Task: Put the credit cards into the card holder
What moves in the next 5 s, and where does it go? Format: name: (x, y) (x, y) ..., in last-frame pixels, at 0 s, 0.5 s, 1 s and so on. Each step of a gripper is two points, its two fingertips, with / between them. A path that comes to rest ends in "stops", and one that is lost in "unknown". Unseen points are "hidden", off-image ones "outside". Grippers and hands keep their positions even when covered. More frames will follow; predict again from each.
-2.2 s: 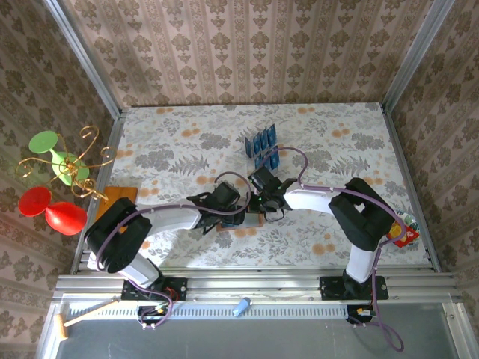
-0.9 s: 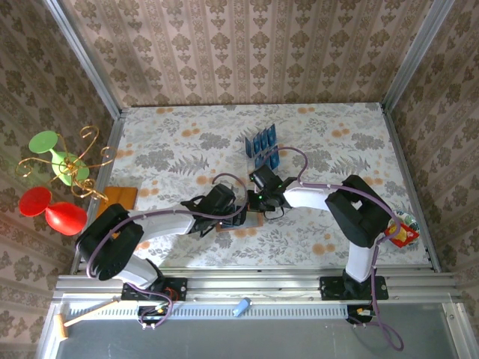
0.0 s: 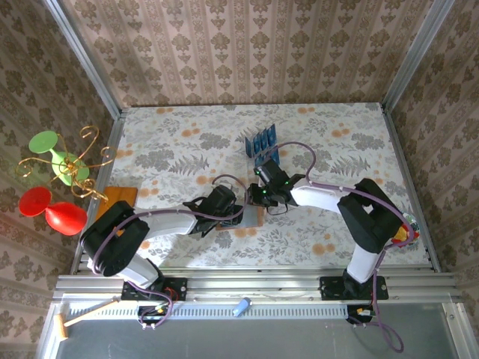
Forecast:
brown card holder with clear sleeves: (239, 215) (239, 214) (239, 214) (239, 214) (236, 216) (233, 217) (230, 217) (231, 216) (235, 215) (239, 214) (244, 213)
robot's left gripper: (216, 207)/(237, 211) (216, 206)/(237, 210) (216, 206)/(237, 210) (215, 206)/(238, 210) (200, 196)/(225, 197) (186, 193)/(211, 191) (182, 197)/(206, 192) (187, 204)/(212, 200) (191, 204)/(215, 203) (194, 204)/(219, 203) (196, 202)/(221, 201)
robot's right gripper: (247, 199)/(252, 200) (247, 204)/(254, 206) (244, 204)/(251, 205) (242, 203)/(247, 205) (238, 205)/(244, 208) (218, 207)/(228, 209) (212, 213)/(223, 215) (233, 198)/(245, 199) (256, 207)/(267, 206) (266, 207)/(266, 207) (280, 205)/(280, 205)

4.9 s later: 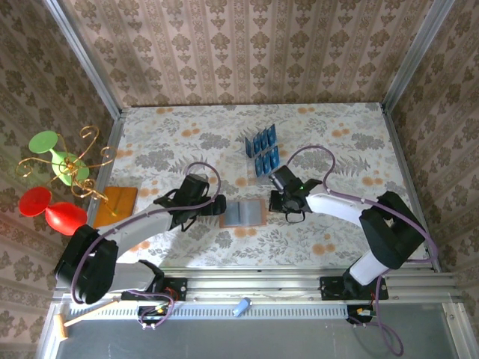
robot's right gripper: (277, 204)/(277, 205) (280, 196)/(288, 197) (256, 159)/(266, 159) (255, 157)/(263, 156) (256, 161)/(264, 160) (256, 163)/(262, 162) (253, 159)/(261, 158) (257, 163)/(265, 160) (257, 163)/(264, 161) (256, 163)/(261, 162) (256, 164)/(259, 163)

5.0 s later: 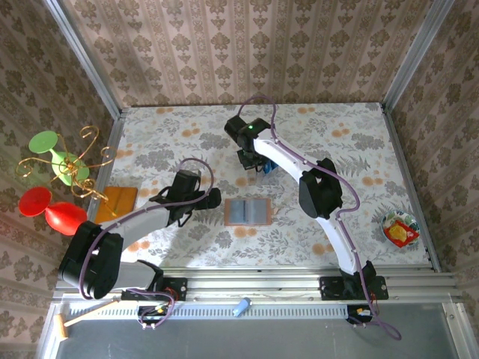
blue credit card: (258, 162) (259, 160) (258, 167) (257, 187) (255, 199) (255, 204) (256, 207) (256, 207) (255, 203) stops
robot's left gripper: (192, 197)/(216, 195) (192, 198)/(216, 195) (190, 200)/(215, 198) (197, 198)/(222, 200) (205, 198)/(230, 204) (208, 199)/(232, 206) (205, 202)/(229, 209) (205, 202)/(229, 209) (203, 204)/(228, 210) (204, 203)/(229, 210) (204, 209)/(229, 216)
robot's right gripper: (256, 164)/(259, 163) (255, 163)/(256, 163) (255, 155)/(255, 155) (258, 181)/(259, 181) (258, 201)/(258, 202) (257, 203)/(258, 203) (260, 205)/(260, 206) (261, 206)/(262, 206) (258, 203)/(258, 203) stops

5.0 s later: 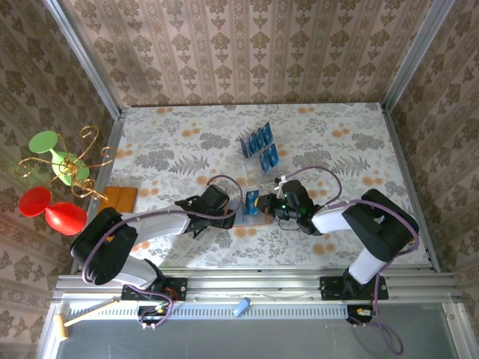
blue credit card: (251, 203) (250, 205) (250, 207) (249, 208) (249, 210) (249, 211) (248, 212) (248, 212) (247, 212) (244, 212) (242, 212)
robot's right gripper: (256, 202)/(256, 202) (255, 204)/(255, 204) (255, 206)/(255, 207) (254, 208)/(254, 208) (254, 210)/(254, 210) (254, 211)/(254, 211) (253, 212)/(253, 212) (253, 212)/(253, 212) (253, 213)/(254, 213) (250, 212)/(250, 212) (244, 210)/(248, 212)

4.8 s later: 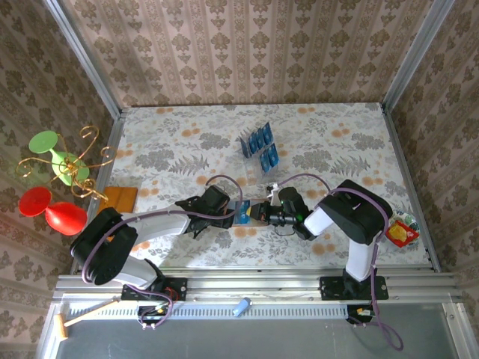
blue credit card: (242, 212) (242, 212) (243, 212) (243, 212) (242, 212) (241, 212) (238, 213) (236, 213) stops
robot's left gripper: (202, 209)/(227, 215) (202, 209)/(227, 214) (196, 205)/(221, 207) (188, 210)/(214, 212) stops

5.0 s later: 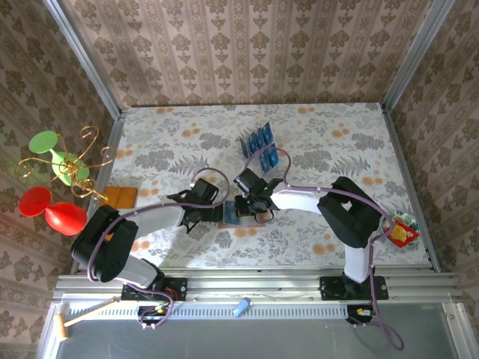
robot's left gripper: (190, 209)/(215, 211) (189, 209)/(215, 210) (181, 208)/(206, 208) (182, 209)/(208, 209) (182, 209)/(208, 208) (194, 200)/(220, 202) (211, 200)/(237, 205) (212, 202)/(237, 207) (212, 202)/(237, 208) (216, 202)/(241, 207) (215, 208)/(240, 215)
robot's right gripper: (240, 210)/(240, 210) (238, 210)/(239, 210) (238, 208)/(239, 208) (239, 209)/(239, 209) (238, 207)/(239, 207) (255, 197)/(259, 197) (258, 200)/(259, 200) (257, 203)/(258, 203) (254, 205)/(255, 205) stops

